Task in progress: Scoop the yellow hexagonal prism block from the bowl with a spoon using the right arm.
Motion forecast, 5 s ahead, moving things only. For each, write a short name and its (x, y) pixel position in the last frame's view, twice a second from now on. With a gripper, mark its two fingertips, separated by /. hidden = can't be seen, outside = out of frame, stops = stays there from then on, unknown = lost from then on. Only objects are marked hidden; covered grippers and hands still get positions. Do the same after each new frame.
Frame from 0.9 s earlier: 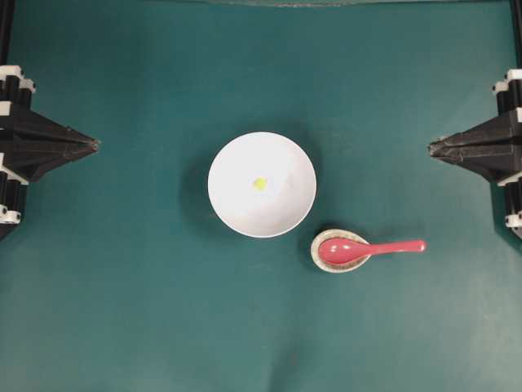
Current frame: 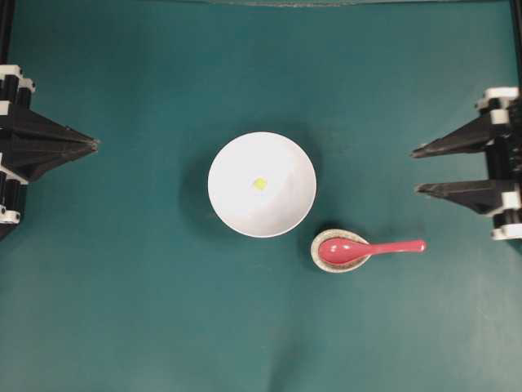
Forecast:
red spoon: (365, 249) (365, 249) (365, 249) (365, 249) (365, 249) (365, 250) (353, 231) (333, 200) (318, 173) (308, 175) (299, 179)
right gripper: (410, 154)/(414, 189) (374, 190)/(378, 219) (365, 223)/(370, 251) (370, 233)/(373, 258) (372, 239)/(374, 259) (372, 241)/(374, 258) (362, 222)/(363, 238) (344, 191)/(344, 206) (327, 162)/(326, 178) (314, 163)/(313, 178) (303, 168)/(302, 182)

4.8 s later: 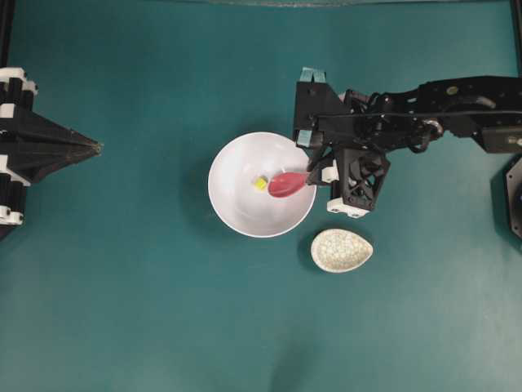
red spoon: (303, 180) (293, 178) (284, 177) (275, 176) (268, 172) (264, 169) (265, 168) (276, 160) (294, 144) (301, 138) (301, 139)
yellow hexagonal block: (259, 184) (252, 182) (245, 181) (237, 176) (230, 171) (226, 168) (229, 168) (242, 161) (260, 144) (268, 138) (268, 140)
right gripper: (308, 168)/(306, 182) (298, 168)/(296, 181) (288, 167)/(286, 180) (280, 165)/(278, 178) (274, 162)/(271, 174) (269, 159)/(266, 172) (270, 159)/(268, 172) (286, 152)/(285, 167) (309, 135)/(309, 152) (316, 129)/(316, 147) (316, 131)/(316, 149)

